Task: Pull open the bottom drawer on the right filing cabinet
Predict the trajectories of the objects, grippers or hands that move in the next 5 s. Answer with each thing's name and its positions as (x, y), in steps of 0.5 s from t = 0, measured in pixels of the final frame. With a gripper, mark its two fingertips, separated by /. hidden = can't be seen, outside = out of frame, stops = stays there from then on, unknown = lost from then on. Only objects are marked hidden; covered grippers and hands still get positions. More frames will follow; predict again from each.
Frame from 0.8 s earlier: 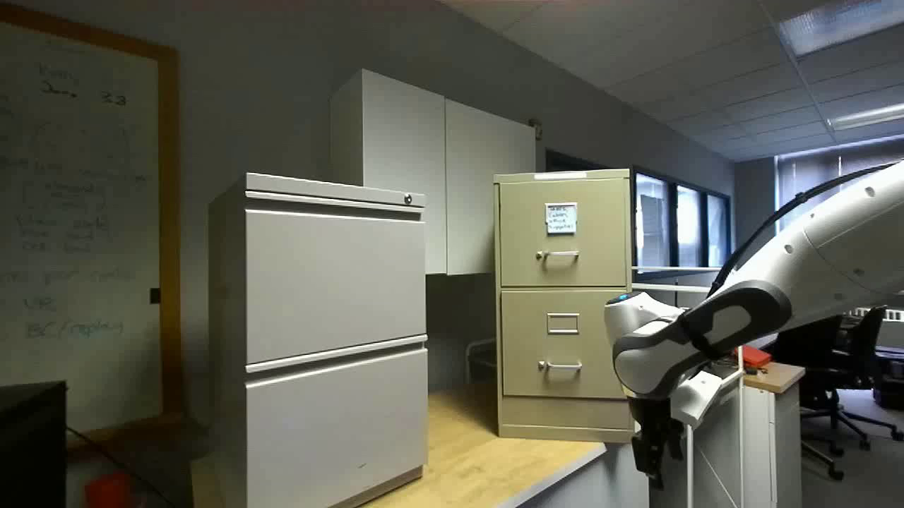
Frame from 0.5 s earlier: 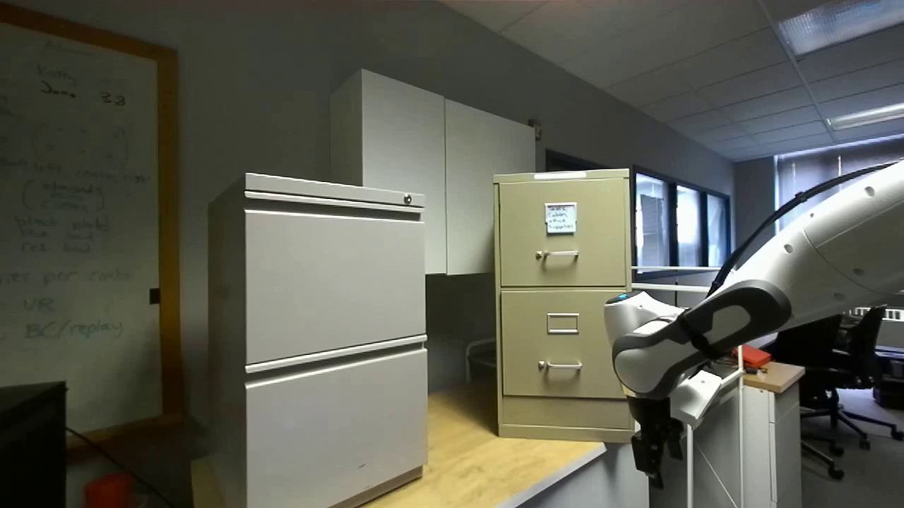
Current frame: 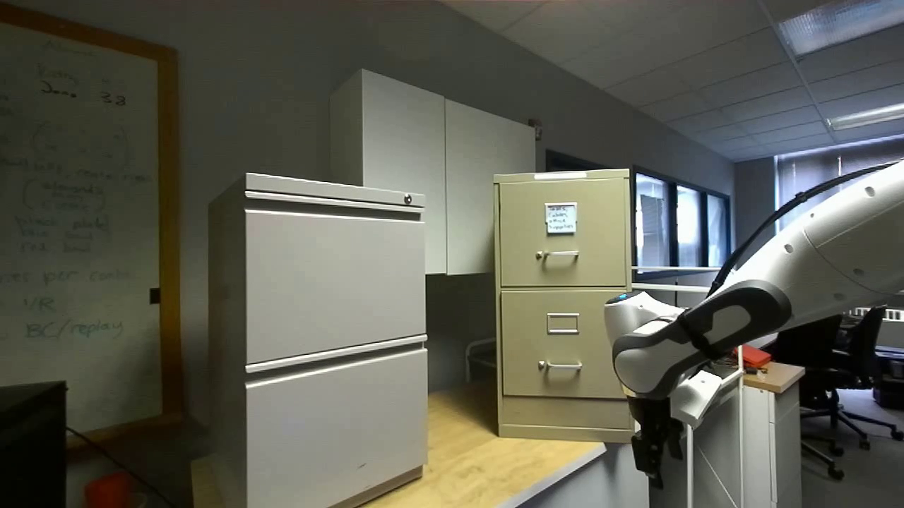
gripper: (678, 457)/(660, 485) (675, 456)/(657, 483) (645, 411)/(631, 440) (606, 346)/(598, 376) (565, 332)/(563, 361) (553, 330)/(554, 356) (558, 344)/(561, 368) (554, 358)/(557, 380) (553, 362)/(555, 383) (564, 369)/(565, 389) (563, 369)/(564, 384)

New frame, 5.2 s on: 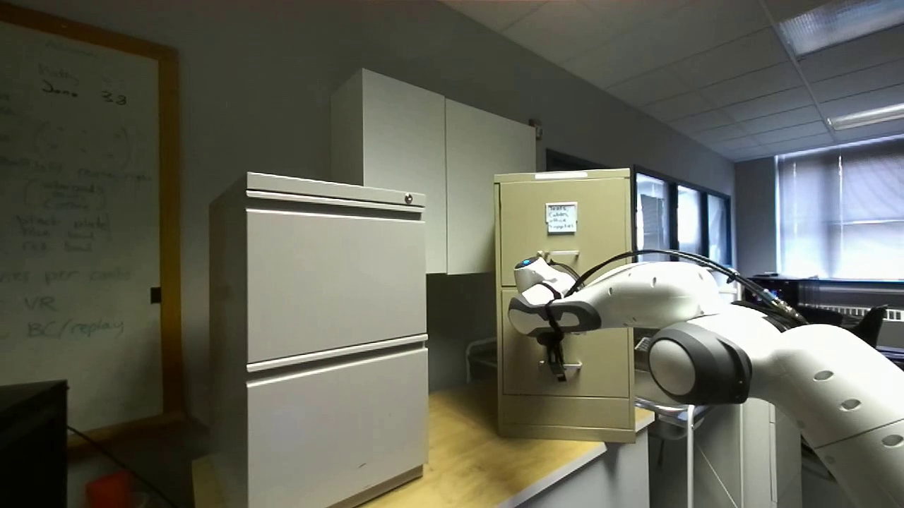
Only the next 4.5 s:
beige metal drawer: (564, 344) (564, 344) (564, 344) (564, 344) (564, 344) (564, 345) (564, 345) (565, 349) (569, 356) (575, 366)
gripper: (563, 369)/(563, 380) (563, 370)/(563, 377) (563, 369)/(563, 376) (560, 370)/(561, 377) (556, 370)/(558, 377) (557, 369)/(559, 376) (557, 369)/(561, 376) (559, 372)/(564, 379) (564, 380)/(571, 386) (571, 392)/(578, 398)

